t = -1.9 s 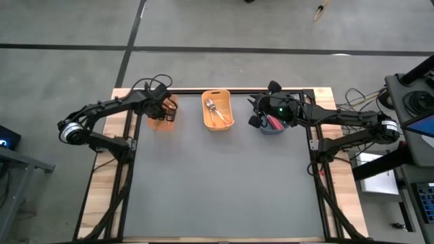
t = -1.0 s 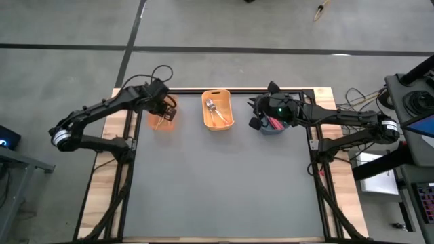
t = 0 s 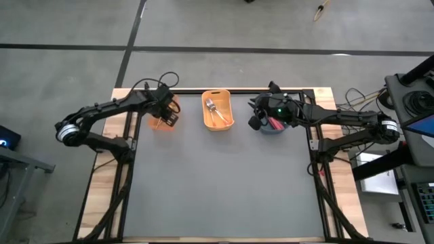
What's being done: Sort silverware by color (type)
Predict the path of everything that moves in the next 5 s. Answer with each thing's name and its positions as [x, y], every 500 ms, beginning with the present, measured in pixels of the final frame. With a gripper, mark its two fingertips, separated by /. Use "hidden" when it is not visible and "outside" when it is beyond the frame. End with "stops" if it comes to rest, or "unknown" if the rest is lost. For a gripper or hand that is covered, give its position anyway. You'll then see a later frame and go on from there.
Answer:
robot's left gripper: [164, 113]/[167, 116] [164, 117]/[167, 119] [164, 117]/[167, 119] [164, 119]/[167, 120] [165, 120]/[166, 120] [164, 117]/[165, 117] [160, 117]/[161, 117] [152, 113]/[152, 114] stops

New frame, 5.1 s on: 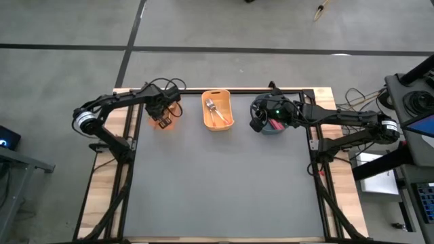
robot's left gripper: [153, 114]/[154, 115] [153, 113]/[154, 114] [161, 114]/[162, 115] [163, 113]/[165, 114] [162, 112]/[167, 114] [164, 113]/[169, 115] [166, 116]/[170, 118] stops

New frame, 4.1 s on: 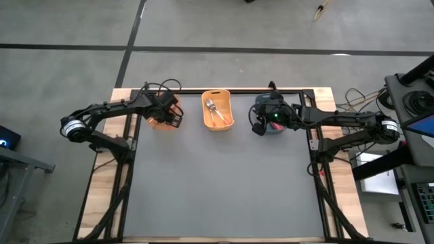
robot's left gripper: [167, 119]/[170, 120] [168, 119]/[168, 119] [169, 116]/[169, 117] [161, 112]/[161, 112] [162, 108]/[162, 108] [164, 107]/[164, 107] [171, 119]/[172, 120] [167, 114]/[169, 118] [166, 114]/[168, 118] stops

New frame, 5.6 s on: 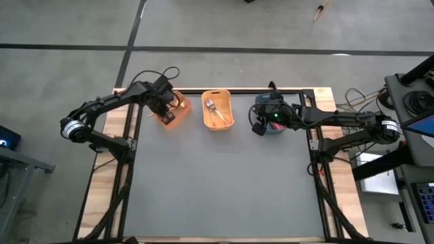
robot's left gripper: [165, 113]/[165, 113] [158, 112]/[158, 112] [160, 113]/[160, 114] [160, 113]/[161, 114] [176, 105]/[177, 107] stops

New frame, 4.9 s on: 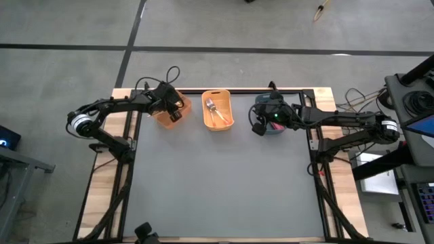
spoon with peach handle: [165, 106] [165, 106] [166, 106] [166, 106] [166, 103] [166, 101] [164, 98] [167, 94] [170, 96] [172, 98] [173, 99]
robot's left gripper: [175, 103]/[177, 106] [175, 103]/[177, 106] [174, 106]/[176, 109] [175, 105]/[175, 105] [175, 102]/[175, 102] [173, 96]/[173, 96] [167, 96]/[167, 96] [167, 102]/[167, 102] [171, 107]/[171, 107] [173, 106]/[173, 106] [175, 105]/[175, 105]

